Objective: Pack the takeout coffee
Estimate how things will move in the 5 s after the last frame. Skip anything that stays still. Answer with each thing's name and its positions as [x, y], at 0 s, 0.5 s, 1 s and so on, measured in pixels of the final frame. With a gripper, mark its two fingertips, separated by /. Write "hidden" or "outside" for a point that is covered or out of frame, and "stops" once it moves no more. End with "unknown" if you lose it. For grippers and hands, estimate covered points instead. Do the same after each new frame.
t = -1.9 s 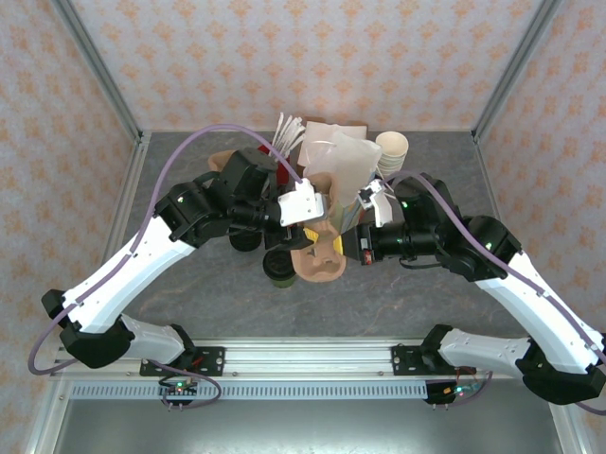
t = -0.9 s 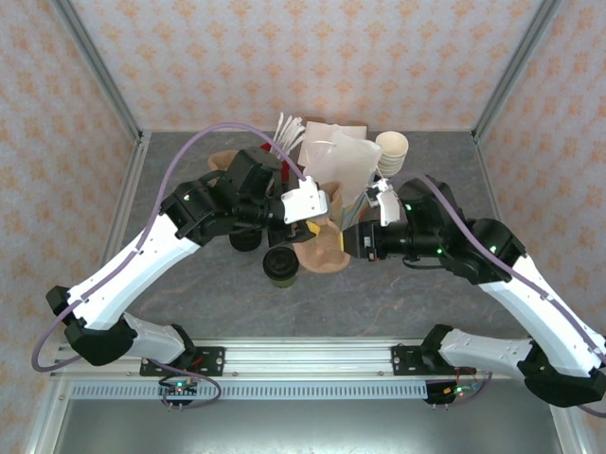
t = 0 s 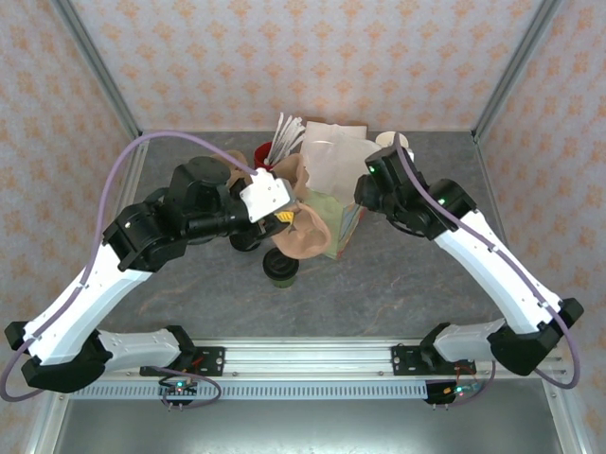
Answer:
brown pulp cup carrier: [299, 210] [297, 209] [297, 206] [314, 215] [337, 220] [360, 223] [368, 226] [363, 224] [359, 224] [358, 234] [356, 237]
green and white paper bag: [336, 196] [333, 195] [332, 194] [356, 207] [368, 219] [370, 228] [368, 228] [369, 227] [366, 228] [365, 236] [371, 239]
robot's left gripper: [286, 199]/[292, 213] [283, 199]/[289, 213] [284, 195]/[291, 209] [305, 195]/[311, 209] [332, 196]/[337, 208] [354, 203]/[358, 213] [365, 203]/[368, 211] [356, 198]/[360, 205] [354, 207]/[357, 214] [356, 219]/[360, 228] [353, 218]/[357, 228]
robot's right gripper: [365, 188]/[383, 192] [364, 178]/[385, 184] [363, 181]/[374, 183] [377, 184]/[377, 184] [392, 204]/[392, 204] [392, 206]/[392, 206] [393, 206]/[393, 206] [392, 208]/[392, 208] [391, 209]/[391, 209] [385, 217]/[385, 217] [384, 221]/[384, 221]

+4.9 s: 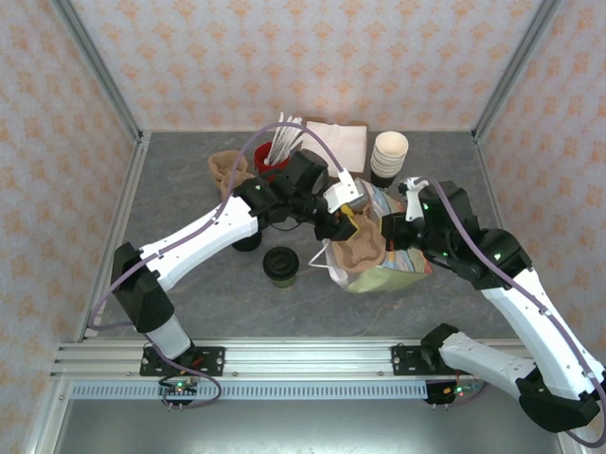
brown pulp cup carrier: [357, 237] [352, 234] [347, 231] [347, 232] [358, 237] [374, 244] [385, 250] [376, 246] [368, 243] [359, 239] [350, 236]
green and white paper bag: [373, 239] [365, 238] [358, 237] [357, 239] [360, 244] [372, 248] [380, 251] [374, 246] [367, 242] [359, 238] [351, 237]
robot's left gripper: [354, 219]/[358, 229] [349, 213]/[353, 223] [344, 209]/[348, 220] [345, 211]/[348, 221] [358, 221]/[361, 231] [376, 228]/[379, 239] [383, 236]/[386, 247] [382, 233]/[385, 244] [376, 233]/[380, 244] [356, 224]/[360, 234] [348, 224]/[353, 234]
robot's right gripper: [383, 221]/[383, 221] [382, 222]/[382, 222] [374, 225]/[374, 225] [376, 226]/[376, 226] [385, 227]/[385, 227] [405, 234]/[405, 234] [413, 239]/[418, 240] [403, 237]/[419, 244] [401, 235]/[402, 235] [380, 222]/[380, 223] [373, 223]/[373, 223]

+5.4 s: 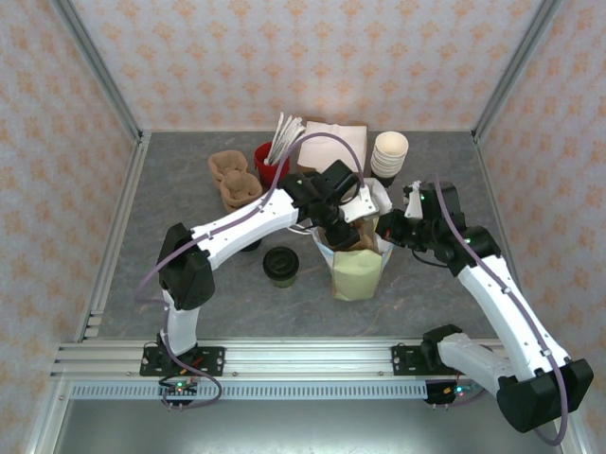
green and white paper bag: [354, 239] [356, 240] [358, 241] [358, 241] [359, 241] [361, 240] [363, 239] [365, 237] [364, 229] [351, 242] [360, 232]
robot's left gripper: [350, 231]/[354, 240] [351, 236]/[356, 246] [352, 239]/[357, 249] [354, 242]/[358, 252] [351, 242]/[358, 258] [355, 227]/[366, 252] [356, 208]/[369, 236] [359, 195]/[378, 218] [292, 154]/[321, 177] [262, 167]/[294, 184] [260, 170]/[292, 183]
robot's right gripper: [377, 225]/[377, 226] [381, 227]/[381, 227] [384, 227]/[385, 227] [387, 228]/[387, 228] [388, 229]/[388, 229] [388, 230]/[389, 230] [389, 229]/[389, 229] [387, 225]/[388, 226] [387, 221]/[387, 221] [377, 234]/[378, 233] [383, 225]/[383, 225]

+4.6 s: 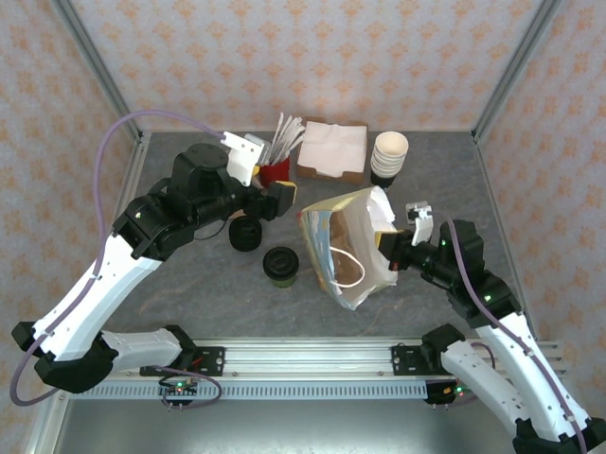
brown pulp cup carrier: [342, 246] [348, 234] [355, 241] [358, 244] [358, 244] [358, 244] [358, 244] [358, 244] [358, 244] [358, 244] [343, 237]
green and white paper bag: [348, 246] [363, 228] [361, 234] [361, 236] [361, 236] [361, 236] [361, 236] [361, 236] [361, 236] [361, 236] [344, 229]
green coffee cup with black lid: [281, 267] [281, 267] [281, 267] [281, 267] [281, 267] [281, 267] [281, 267] [281, 267] hidden hidden [267, 192]
robot's left gripper: [259, 168]/[292, 185] [263, 173]/[295, 184] [264, 196]/[295, 202] [251, 222]/[287, 232] [251, 241]/[287, 253] [262, 254]/[293, 265] [263, 258]/[290, 267] [266, 261]/[293, 270] [273, 261]/[297, 269] [267, 236]/[293, 244] [249, 193]/[279, 201]
robot's right gripper: [377, 234]/[378, 234] [384, 223]/[385, 223] [381, 223]/[392, 231] [396, 194]/[421, 209] [387, 193]/[413, 203] [386, 195]/[410, 204] [386, 195]/[410, 204] [385, 196]/[408, 204] [386, 196]/[409, 204] [386, 202]/[400, 209] [373, 202]/[374, 203]

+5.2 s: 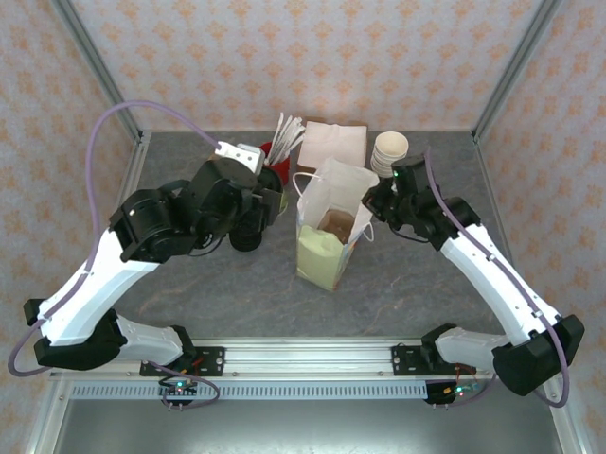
brown pulp cup carrier: [333, 233] [329, 235] [328, 236] [328, 236] [328, 236] [328, 236] [328, 235] [325, 236] [321, 239] [317, 241] [316, 241]
green and white paper bag: [332, 223] [327, 227] [326, 230] [326, 230] [326, 230] [326, 230] [327, 227] [324, 227] [320, 227] [316, 227] [315, 227]
green coffee cup with black lid: [267, 192] [296, 199] [320, 204] [326, 207] [325, 208] [325, 210] [324, 210] hidden hidden hidden hidden
robot's left gripper: [242, 186]/[272, 195] [267, 186]/[295, 199] [301, 193]/[327, 205] [308, 200]/[331, 213] [309, 200]/[332, 211] [310, 205]/[333, 216] [309, 204]/[331, 214] [302, 195]/[324, 205] [301, 198]/[324, 207] [306, 204]/[328, 213] [305, 201]/[328, 209]
robot's right gripper: [367, 199]/[367, 199] [352, 198]/[355, 201] [367, 182]/[384, 196] [355, 173]/[374, 175] [350, 180]/[369, 177] [343, 181]/[359, 173] [344, 172]/[344, 172] [333, 179]/[333, 179] [330, 180]/[330, 180] [329, 177]/[329, 177] [331, 175]/[331, 175]

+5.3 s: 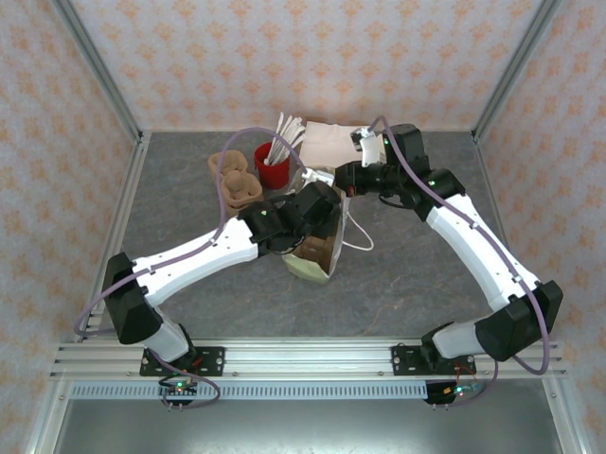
brown pulp cup carrier: [316, 241] [314, 241] [313, 241] [311, 242] [308, 242] stops
green and white paper bag: [315, 227] [313, 229] [312, 231] [310, 229] [308, 227] [307, 226] [306, 226] [306, 227] [306, 228] [305, 231] [304, 233]

